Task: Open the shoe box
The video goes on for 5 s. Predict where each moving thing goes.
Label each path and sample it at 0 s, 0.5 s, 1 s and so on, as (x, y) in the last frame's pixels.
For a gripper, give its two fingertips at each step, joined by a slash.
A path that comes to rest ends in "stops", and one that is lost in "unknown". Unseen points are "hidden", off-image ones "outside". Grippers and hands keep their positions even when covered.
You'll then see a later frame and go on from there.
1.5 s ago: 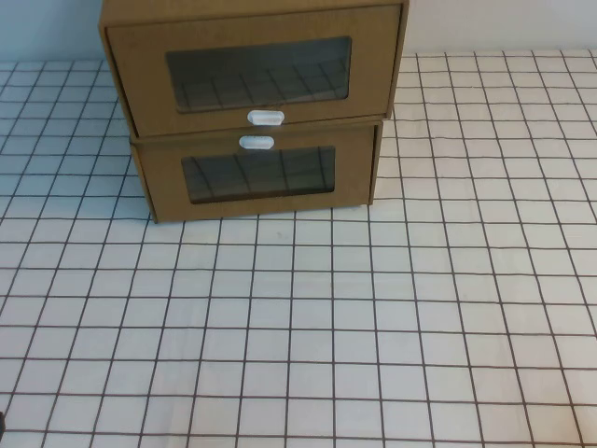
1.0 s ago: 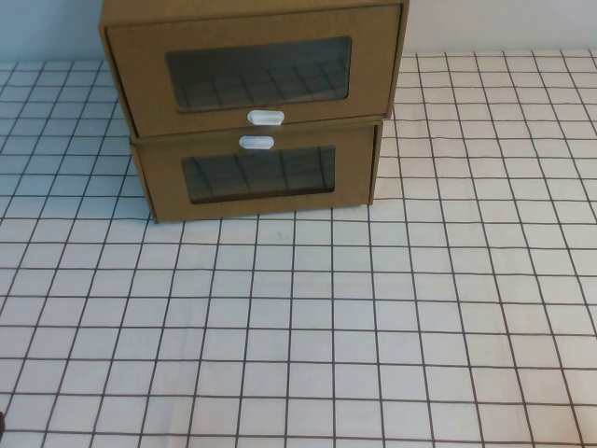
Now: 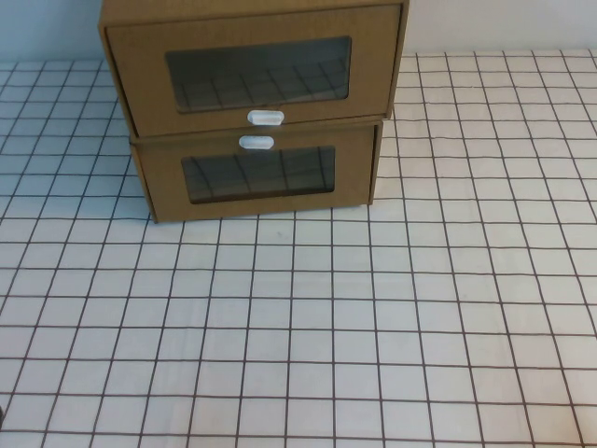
right gripper: outside outside outside outside outside outside outside outside (493, 207)/(496, 224) (351, 225)/(357, 224) (272, 188)/(291, 172)

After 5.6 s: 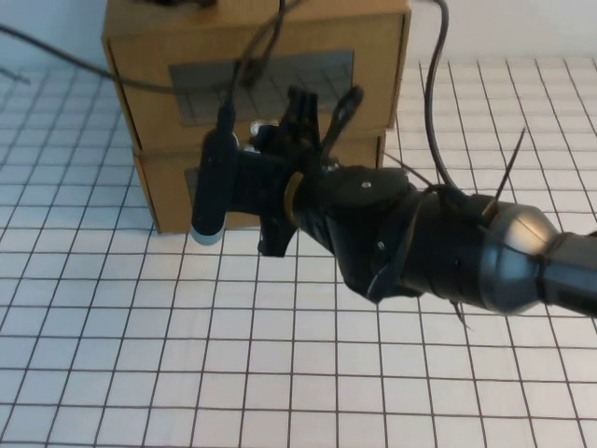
right gripper: (252, 149)/(264, 131) (252, 156)/(264, 142) (253, 143)/(265, 127) (255, 138)/(264, 123) (261, 135)/(269, 118) (266, 133)/(275, 116) (264, 133)/(273, 117) (261, 133)/(270, 118) (257, 133)/(266, 119) (261, 136)/(269, 124) (264, 149)/(272, 137)

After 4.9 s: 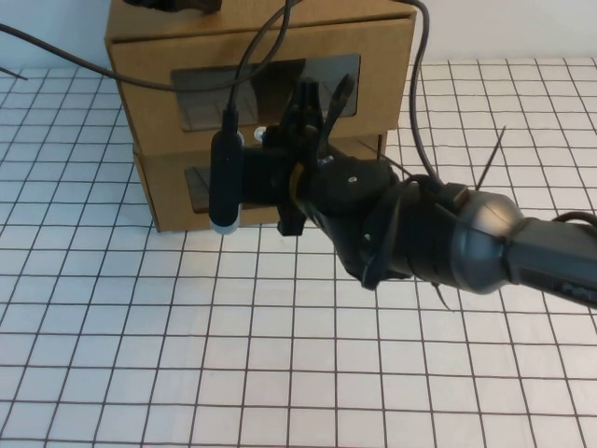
right gripper: (264, 141)/(271, 129) (264, 182)/(274, 168) (280, 147)/(293, 133) (256, 141)/(267, 127) (259, 146)/(268, 131) (263, 144)/(272, 129) (261, 143)/(270, 128) (258, 138)/(267, 123) (260, 138)/(269, 124) (266, 139)/(274, 127) (276, 161)/(283, 149)

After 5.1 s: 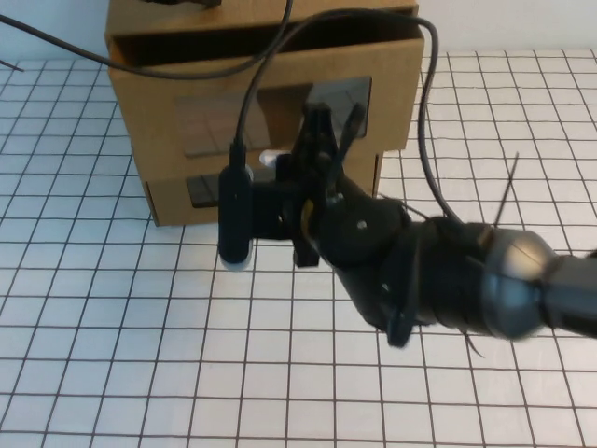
brown cardboard shoe box drawer: (265, 91) (275, 146) (276, 150) (276, 155) stops
left gripper: (208, 1)/(217, 4) (207, 1)/(216, 5) outside outside outside outside outside (13, 378)/(28, 382) (17, 380)/(32, 385) (17, 380)/(32, 385) (15, 384)/(29, 388)
right gripper: (278, 167)/(285, 155) (296, 270)/(303, 257) outside outside outside outside outside outside outside outside outside

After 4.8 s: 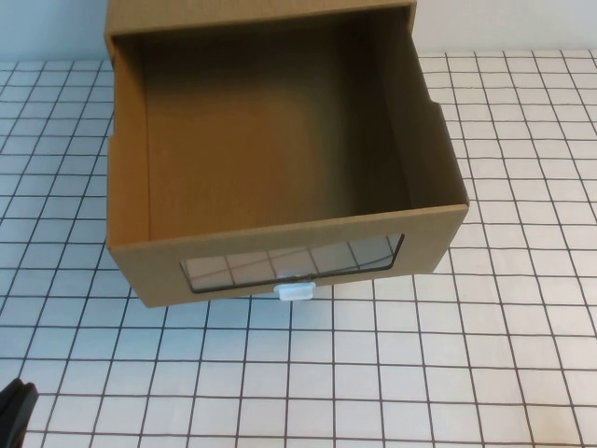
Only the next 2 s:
left gripper: (18, 380)/(33, 385) (11, 390)/(23, 394) (5, 400)/(13, 403) (0, 409)/(6, 410) (0, 412)/(6, 414)

